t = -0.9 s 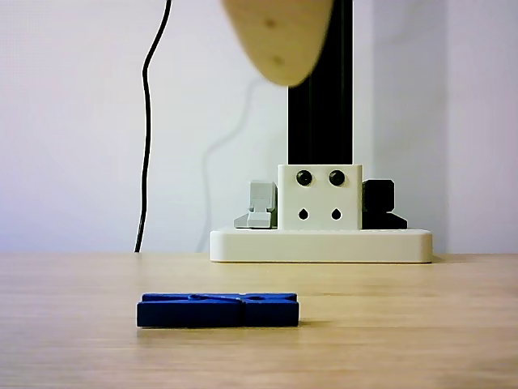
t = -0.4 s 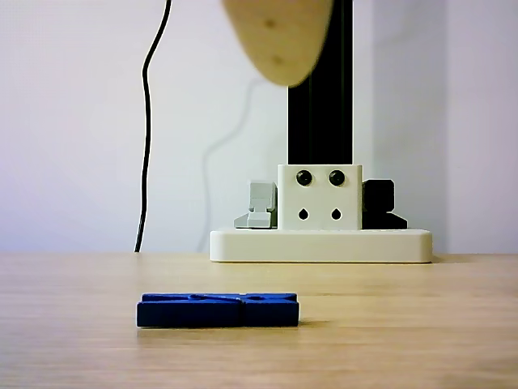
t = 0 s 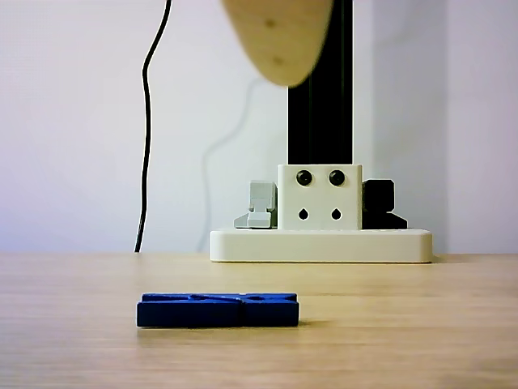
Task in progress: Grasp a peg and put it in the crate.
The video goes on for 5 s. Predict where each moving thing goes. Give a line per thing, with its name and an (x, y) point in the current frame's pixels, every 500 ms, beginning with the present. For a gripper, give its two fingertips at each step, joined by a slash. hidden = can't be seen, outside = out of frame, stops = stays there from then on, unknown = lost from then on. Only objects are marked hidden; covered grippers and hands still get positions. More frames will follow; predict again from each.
blue clothes peg: (218, 310) (218, 310) (218, 310) (229, 309) (283, 308) (318, 308) (285, 310) (290, 305) (291, 83) (294, 24) (299, 122)
white robot gripper: (288, 83)/(285, 75) (288, 197)/(286, 183) (311, 209)/(294, 192) (306, 217)/(290, 197) (299, 275)/(291, 251) (294, 323)/(291, 297) (295, 328)/(289, 307) (310, 326)/(280, 297) (329, 89)/(280, 70) (323, 23)/(278, 11) (321, 130)/(278, 120)

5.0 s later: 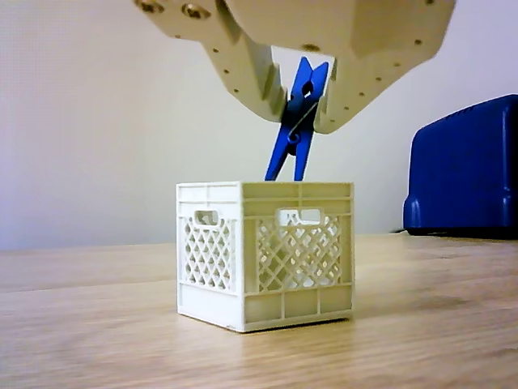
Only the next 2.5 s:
blue clothes peg: (299, 122) (231, 212) (247, 231) hidden hidden hidden
white robot gripper: (321, 130)/(278, 120) (321, 130)/(217, 111) (320, 131)/(295, 122) outside outside outside

